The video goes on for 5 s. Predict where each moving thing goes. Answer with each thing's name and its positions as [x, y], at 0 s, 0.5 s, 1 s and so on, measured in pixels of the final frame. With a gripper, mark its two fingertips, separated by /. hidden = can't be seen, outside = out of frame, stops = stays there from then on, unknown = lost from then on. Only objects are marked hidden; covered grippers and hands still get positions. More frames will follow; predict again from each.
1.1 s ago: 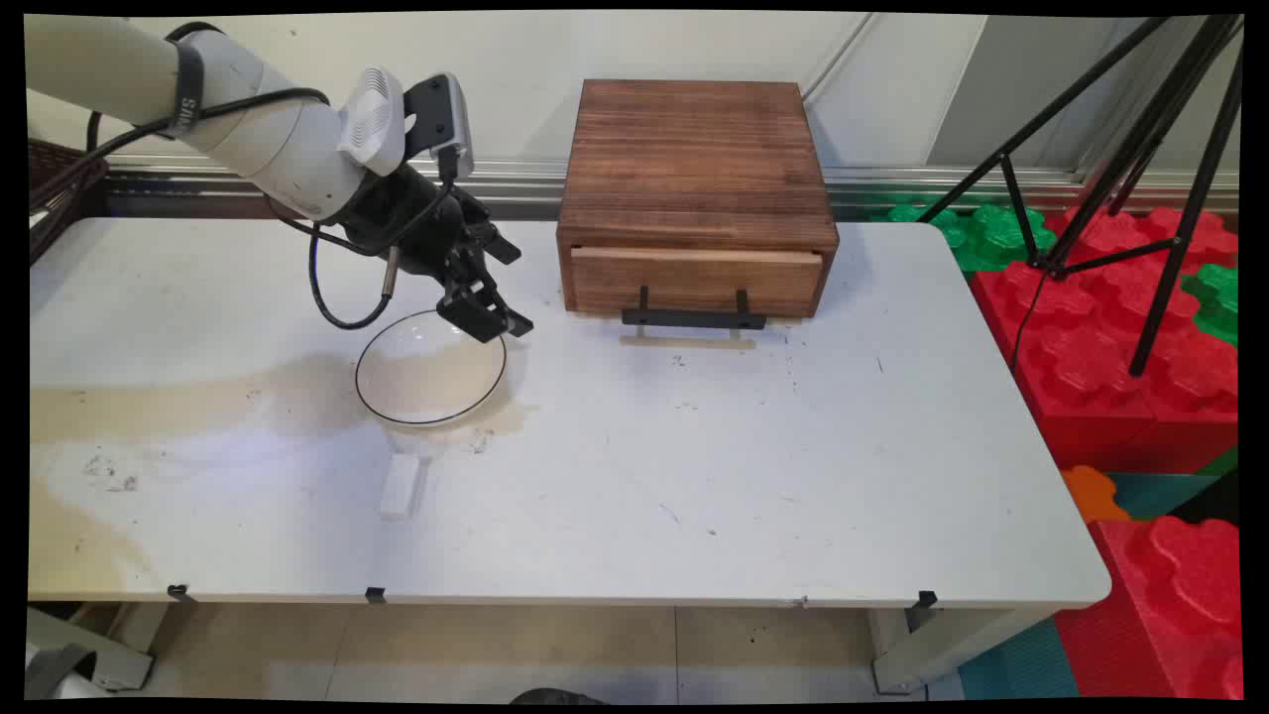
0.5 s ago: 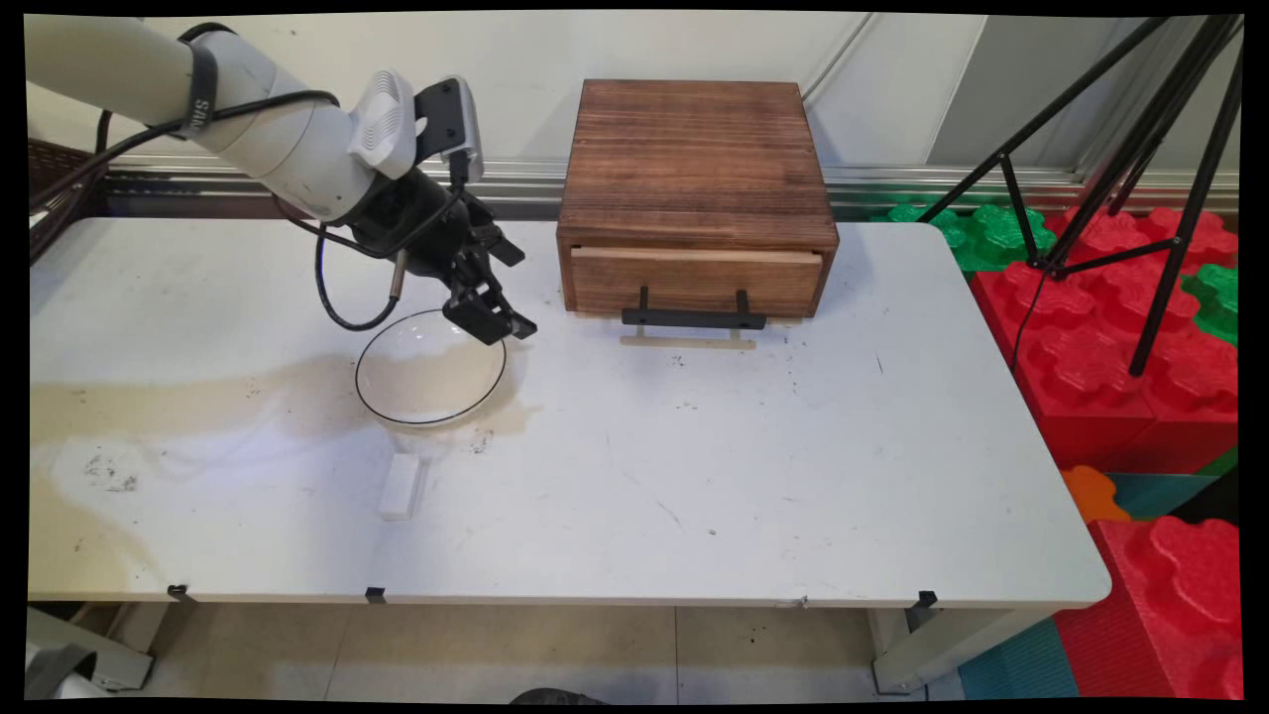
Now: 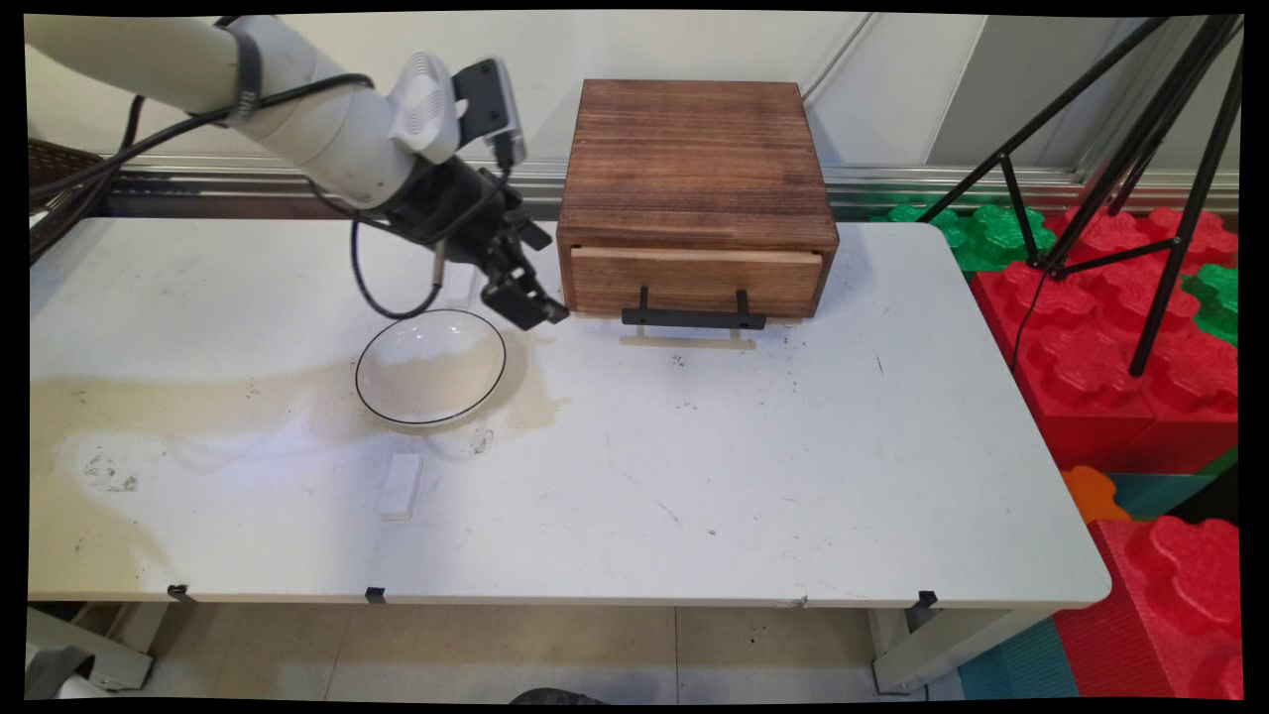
wooden drawer with black handle: [696, 220] [696, 220] [696, 220] [696, 220] [696, 220] [696, 220] [696, 226] [696, 232] [696, 238] [697, 257] [698, 276]
black robot gripper: [563, 315]/[547, 242] [602, 310]/[582, 237] [625, 319]/[607, 246] [658, 334]/[638, 261] [678, 347]/[660, 274] [691, 360]/[675, 287] [697, 373]/[681, 299] [702, 386]/[685, 311] [708, 399]/[690, 323] [706, 429]/[688, 351] [704, 460]/[686, 379]

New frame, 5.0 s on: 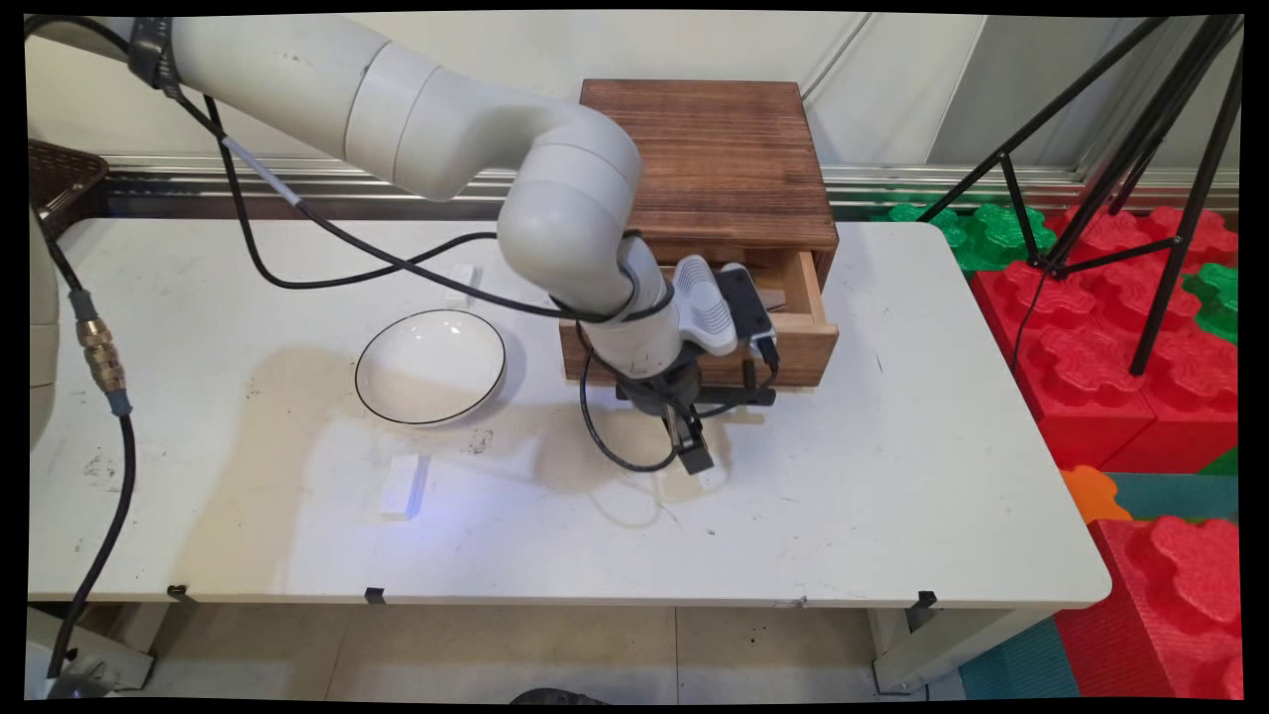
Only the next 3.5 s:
wooden drawer with black handle: [698, 276] [698, 297] [700, 321] [701, 339] [702, 357] [702, 365] [702, 372] [702, 378]
metal knife: hidden [692, 285] [692, 307] [693, 325] [694, 343] [694, 350] [694, 356] [694, 363]
metal fork: [712, 305] [712, 331] [714, 361] [715, 381] [716, 402] [716, 412] [716, 420] [716, 428]
black robot gripper: [704, 460]/[686, 379] [706, 495]/[688, 409] [706, 537]/[688, 446] [710, 568]/[692, 473] [713, 599]/[695, 500] [714, 615]/[695, 514] [714, 628]/[695, 527] [714, 642]/[694, 539]

